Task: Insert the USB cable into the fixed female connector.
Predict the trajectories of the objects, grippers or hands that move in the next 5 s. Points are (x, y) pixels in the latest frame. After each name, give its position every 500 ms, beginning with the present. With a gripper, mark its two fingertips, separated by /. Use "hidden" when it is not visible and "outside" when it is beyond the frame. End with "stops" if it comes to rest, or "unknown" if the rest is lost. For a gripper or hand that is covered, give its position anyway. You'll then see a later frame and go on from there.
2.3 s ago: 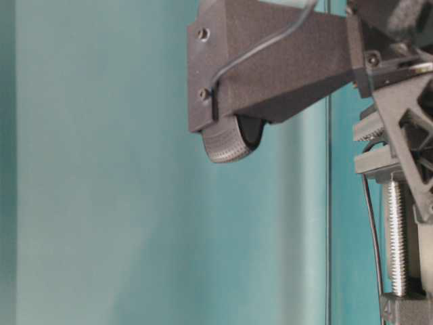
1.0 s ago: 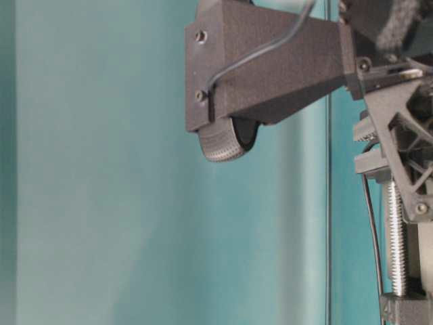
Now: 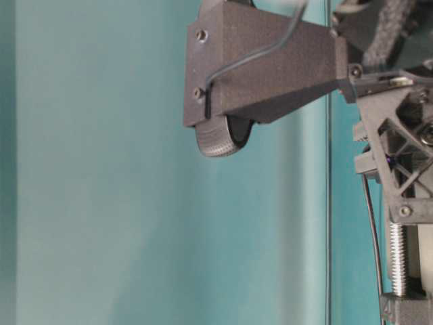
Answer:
right gripper: (413, 135)/(413, 123) (412, 135)/(412, 123) (412, 135)/(412, 123) (413, 135)/(413, 123) (413, 135)/(413, 123) (412, 134)/(412, 122) (411, 134)/(411, 122) (411, 134)/(411, 122) (411, 133)/(411, 121) (410, 138)/(410, 117) (413, 146)/(412, 105)

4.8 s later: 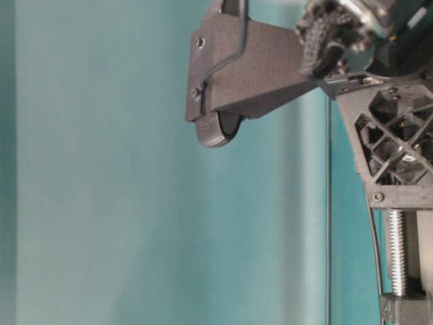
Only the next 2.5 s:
right gripper: (411, 146)/(411, 108) (417, 148)/(414, 99) (429, 149)/(422, 94) (406, 118)/(394, 73) (401, 107)/(386, 68) (403, 41)/(391, 34)

